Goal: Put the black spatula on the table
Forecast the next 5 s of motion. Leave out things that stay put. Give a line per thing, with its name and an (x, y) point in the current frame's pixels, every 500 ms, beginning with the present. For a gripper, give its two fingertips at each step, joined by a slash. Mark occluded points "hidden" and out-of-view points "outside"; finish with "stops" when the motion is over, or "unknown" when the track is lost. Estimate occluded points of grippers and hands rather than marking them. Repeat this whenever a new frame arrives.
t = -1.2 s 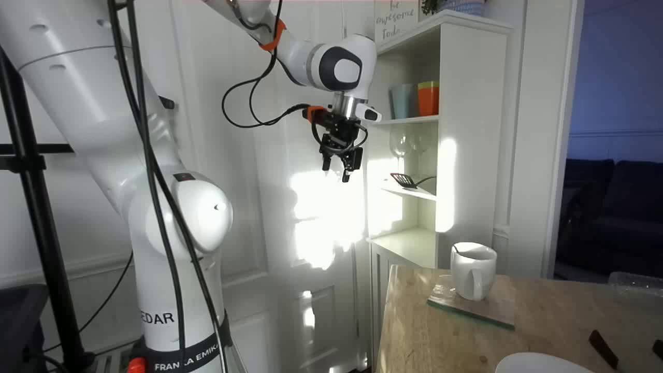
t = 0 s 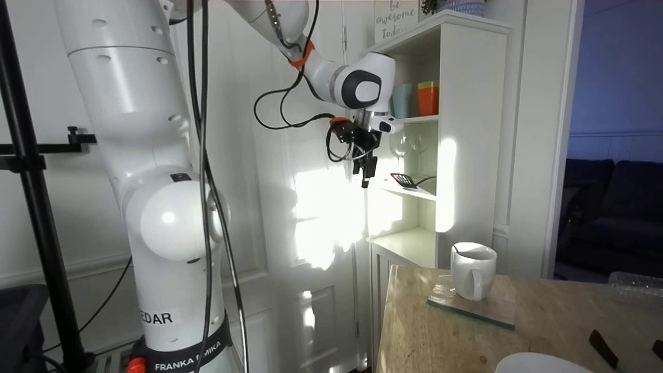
black slotted spatula: (417, 180) (417, 180) (417, 180) (417, 180) (417, 180) (417, 180) (417, 180) (415, 177) (402, 172) (390, 167) (369, 161)
gripper: (365, 187)/(357, 175) (378, 177)/(378, 163) (382, 182)/(384, 167) (384, 182)/(388, 167) (391, 182)/(398, 167) (400, 185)/(405, 175) (405, 180)/(406, 179) (405, 177)/(405, 175) (394, 169)/(395, 168) (386, 166)/(387, 164) (375, 163)/(376, 161)

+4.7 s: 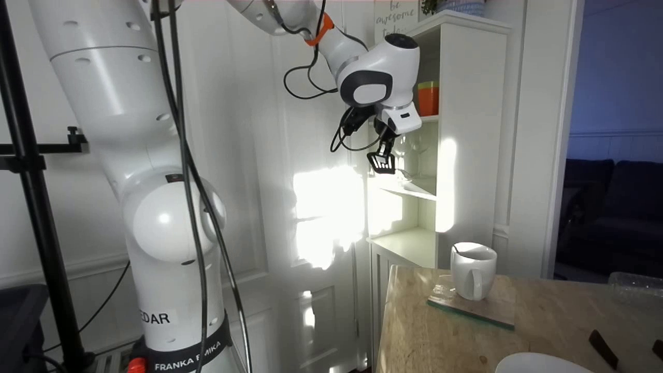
black slotted spatula: (386, 166) (360, 159) (368, 149) (423, 146) (496, 173) (512, 224) (553, 264) (566, 286) (572, 304) (571, 311) (571, 311)
gripper: (384, 164)/(385, 163) (365, 161)/(365, 159) (367, 152)/(368, 149) (414, 148)/(416, 145) (483, 173)/(485, 169) (497, 225)/(499, 222) (536, 266)/(537, 263) (553, 296)/(555, 292) (558, 311)/(560, 308) (550, 322)/(557, 309) (543, 315)/(559, 283)

